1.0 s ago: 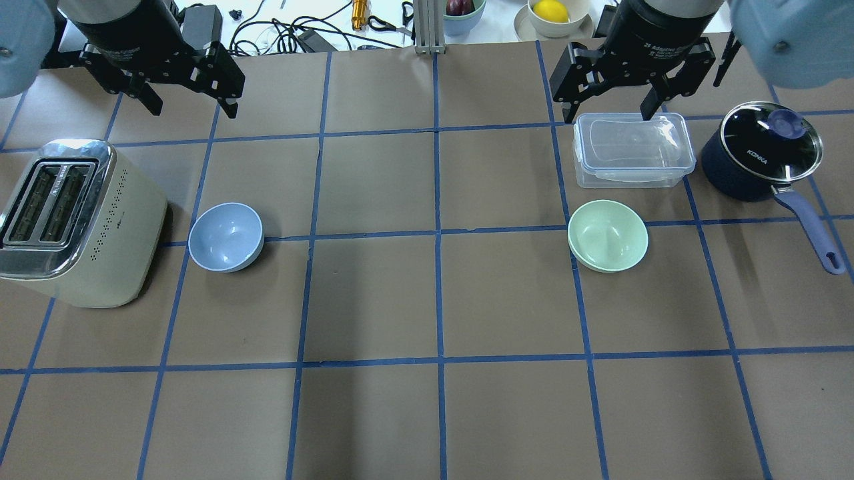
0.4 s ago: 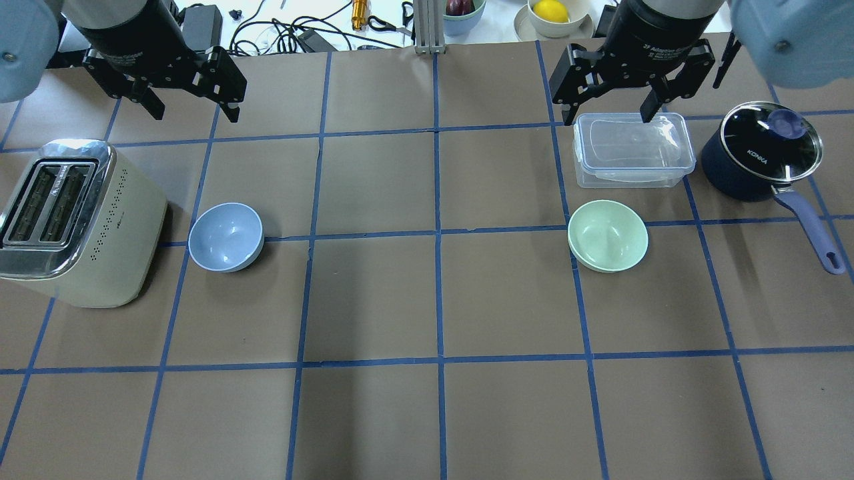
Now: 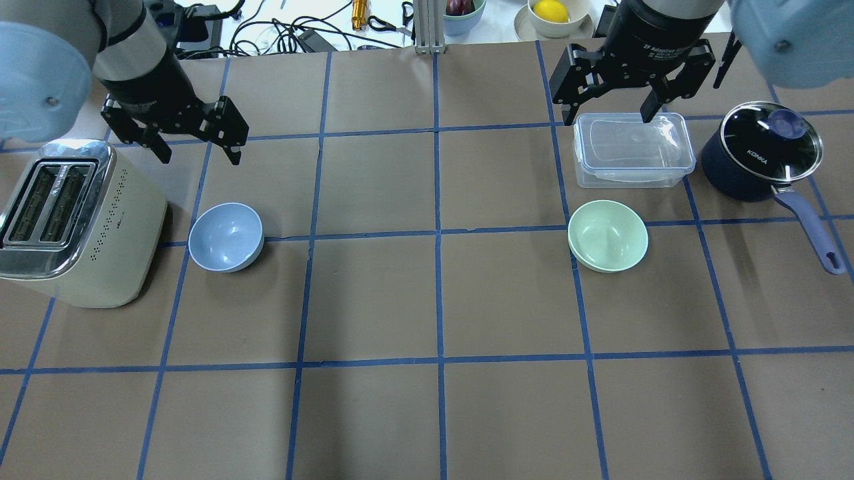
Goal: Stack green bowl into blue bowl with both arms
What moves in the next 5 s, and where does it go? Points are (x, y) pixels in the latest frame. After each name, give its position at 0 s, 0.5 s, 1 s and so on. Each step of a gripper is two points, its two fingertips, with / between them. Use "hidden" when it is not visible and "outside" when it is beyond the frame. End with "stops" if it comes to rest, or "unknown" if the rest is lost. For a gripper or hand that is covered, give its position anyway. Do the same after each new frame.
blue bowl: (226, 237) (226, 237) (226, 237) (248, 231) (281, 221) (368, 220) (426, 217) (434, 217) (437, 215) stops
robot's left gripper: (172, 157)/(236, 158) (206, 225)/(258, 222) (236, 254)/(282, 252) (258, 251)/(276, 251) (292, 228)/(296, 228) (397, 215)/(401, 214) (461, 208)/(465, 207) (459, 211)/(466, 210) (442, 192)/(481, 182) (356, 141)/(408, 130) (212, 139)/(274, 140)
robot's right gripper: (569, 119)/(640, 117) (570, 119)/(641, 117) (572, 120)/(643, 117) (571, 120)/(643, 117) (571, 120)/(642, 117) (571, 120)/(642, 117) (571, 120)/(643, 117) (572, 119)/(644, 116) (578, 119)/(649, 116) (620, 155)/(683, 152) (637, 211)/(691, 211)

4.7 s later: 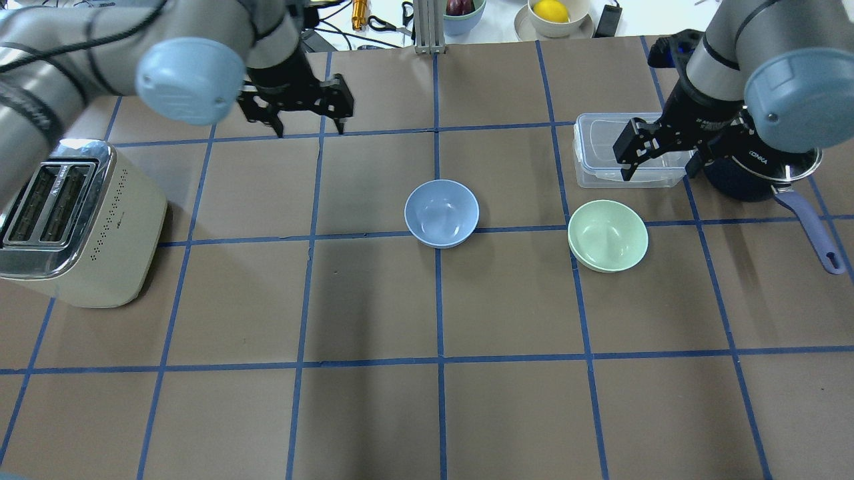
green bowl: (607, 236) (609, 237) (611, 237) (607, 223) (566, 199) (495, 186) (445, 205) stops
robot's left gripper: (285, 134)/(340, 130) (196, 144)/(261, 146) (184, 130)/(249, 132) stops
robot's right gripper: (627, 175)/(687, 173) (635, 227)/(687, 229) (634, 247)/(659, 249) (643, 240)/(646, 240) (613, 196)/(616, 196) (524, 191)/(527, 192) (483, 209)/(485, 209) (468, 191)/(496, 195) (495, 137)/(544, 144) (549, 112)/(611, 114) (572, 137)/(633, 134)

